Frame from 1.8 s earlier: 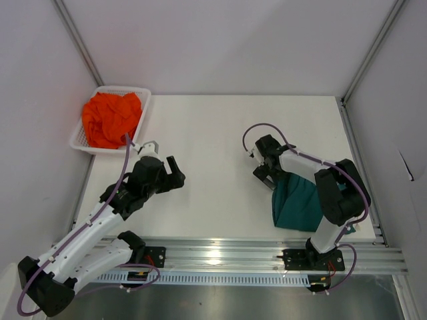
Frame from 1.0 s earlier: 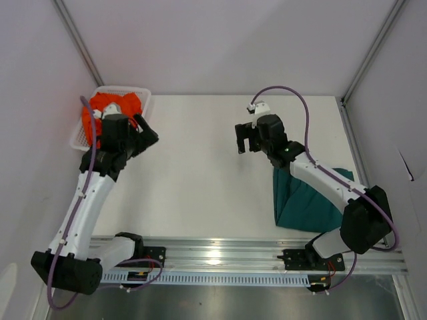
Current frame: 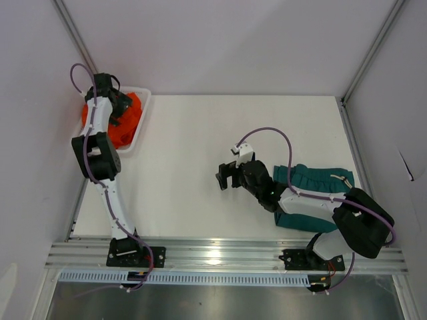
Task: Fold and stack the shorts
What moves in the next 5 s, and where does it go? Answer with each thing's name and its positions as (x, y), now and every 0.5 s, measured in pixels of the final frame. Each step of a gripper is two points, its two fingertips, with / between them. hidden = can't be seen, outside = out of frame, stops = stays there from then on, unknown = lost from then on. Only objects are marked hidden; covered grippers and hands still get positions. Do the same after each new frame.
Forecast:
orange shorts: (111, 119) (111, 119) (111, 111) (111, 82) (98, 136) (135, 168) (142, 164) (141, 169) stops
robot's left gripper: (121, 123)/(131, 108) (128, 115)/(128, 115) (109, 85)/(109, 85) (86, 18)/(86, 18) (49, 41)/(49, 41) (122, 95)/(122, 95) (132, 107)/(132, 107) (132, 110)/(132, 110) (130, 113)/(130, 113) (128, 114)/(128, 114) (126, 114)/(126, 114)
robot's right gripper: (216, 174)/(236, 166) (217, 173)/(237, 164) (218, 172)/(237, 164) (221, 172)/(241, 164) (230, 169)/(251, 162) (220, 165)/(237, 152) (196, 168)/(209, 151) (172, 193)/(188, 176) (161, 183)/(181, 171) (167, 173)/(187, 166) (185, 169)/(201, 164)

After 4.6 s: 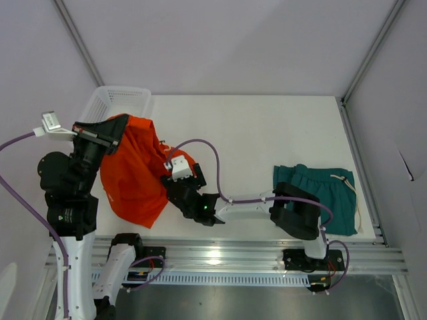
orange shorts: (140, 171) (139, 169) (140, 171) (139, 174) (142, 177) (167, 171) (198, 161) (220, 153) stops
robot's left gripper: (127, 114)/(127, 114) (126, 114)/(126, 114) (126, 114)/(126, 114) (119, 107)/(119, 107) (100, 107)/(100, 107) (138, 88)/(138, 88) (210, 81)/(218, 73) (179, 73)/(197, 63) (162, 151)/(180, 142) (157, 154)/(168, 147) (158, 153)/(166, 146)
robot's right gripper: (174, 175)/(193, 168) (188, 166)/(198, 163) (191, 163)/(191, 163) (202, 175)/(202, 175) (203, 215)/(203, 215) (225, 167)/(225, 167) (261, 142)/(277, 145) (259, 137)/(276, 140) (253, 149)/(263, 151) (248, 158)/(256, 159) (248, 164)/(255, 165)

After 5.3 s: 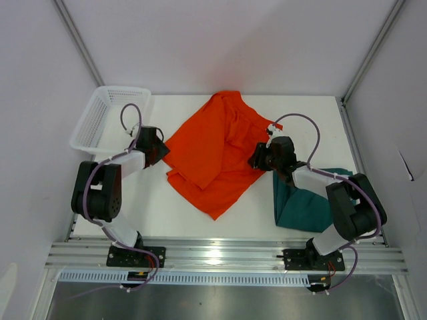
orange shorts: (220, 153) (220, 153) (219, 152) (215, 150) (210, 148) (216, 147) (221, 147) (222, 147) (222, 147) (216, 146) (211, 146)
robot's left gripper: (159, 157)/(166, 151) (163, 149)/(165, 147) (159, 142)/(159, 142) (151, 123)/(151, 123) (141, 113)/(141, 113) (143, 108)/(143, 108) (143, 106)/(152, 91) (162, 114)/(176, 100) (191, 169)/(209, 162) (197, 209)/(212, 206) (197, 220)/(211, 219)
robot's right gripper: (248, 161)/(256, 161) (249, 159)/(257, 160) (267, 146)/(274, 149) (277, 138)/(285, 143) (276, 129)/(278, 130) (294, 132)/(294, 132) (295, 134)/(295, 134) (293, 137)/(293, 137) (291, 140)/(291, 140) (287, 139)/(287, 139) (276, 140)/(276, 140)

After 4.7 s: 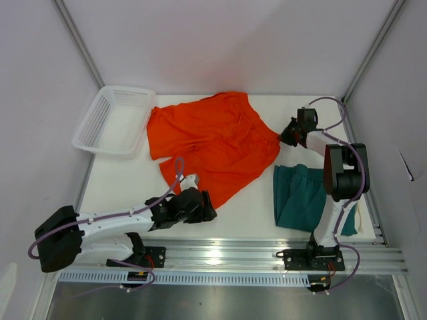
orange shorts: (211, 145) (210, 147) (209, 148) (209, 149) (210, 149) (210, 149) (210, 149) (211, 149) (211, 150) (215, 155) (217, 160)
robot's left gripper: (200, 215)/(215, 214) (195, 221)/(208, 219) (186, 221)/(196, 214) (178, 221)/(188, 214) (189, 215)/(196, 210) (185, 213)/(192, 208) (182, 208)/(189, 203) (190, 206)/(193, 204) (196, 210)/(198, 209) (203, 219)/(203, 219) (204, 223)/(204, 223)
robot's right gripper: (279, 138)/(279, 138) (276, 142)/(276, 142) (279, 144)/(279, 144) (280, 144)/(280, 144) (281, 145)/(281, 145) (281, 144)/(281, 144) (280, 143)/(280, 143) (280, 143)/(280, 143) (280, 142)/(280, 142) (284, 143)/(284, 143) (292, 146)/(292, 146)

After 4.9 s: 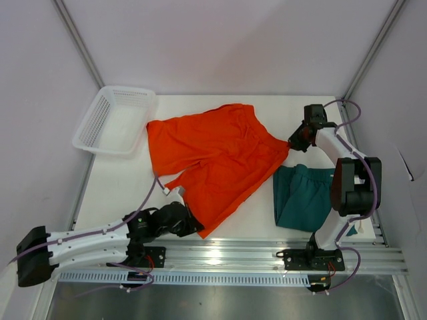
orange shorts: (216, 159) (223, 163) (213, 149) (205, 140) (207, 141) (215, 147) (221, 150) (216, 142) (211, 137) (204, 138) (217, 152)
robot's left gripper: (203, 227)/(203, 227) (202, 221)/(202, 221) (179, 181)/(179, 181) (162, 157)/(162, 157) (161, 160)/(161, 160) (167, 178)/(167, 178) (169, 146)/(169, 146) (162, 139)/(162, 139) (153, 136)/(153, 136) (152, 145)/(152, 145) (156, 158)/(156, 158)
robot's right gripper: (290, 146)/(290, 146) (298, 147)/(298, 147) (296, 132)/(296, 132) (285, 116)/(285, 116) (287, 121)/(287, 121) (305, 143)/(305, 143) (304, 130)/(304, 130) (288, 111)/(288, 111) (272, 93)/(272, 93) (279, 112)/(279, 112) (299, 127)/(299, 127)

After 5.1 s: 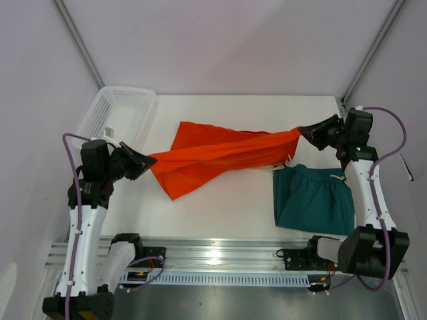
orange shorts: (219, 154) (222, 155) (221, 154) (228, 151) (236, 149) stops
robot's left gripper: (156, 160)/(156, 160) (158, 150)/(158, 150) (159, 136)/(159, 136) (159, 128)/(159, 128) (152, 135)/(163, 121) (162, 134)/(177, 122) (179, 134)/(199, 131) (193, 131)/(213, 137) (196, 133)/(211, 142) (202, 135)/(216, 146) (201, 136)/(208, 141)
robot's right gripper: (300, 129)/(300, 129) (302, 140)/(302, 140) (295, 135)/(295, 135) (292, 121)/(292, 121) (287, 122)/(288, 125) (288, 113)/(294, 126) (268, 116)/(272, 120) (253, 135)/(253, 135) (245, 160)/(245, 160) stops

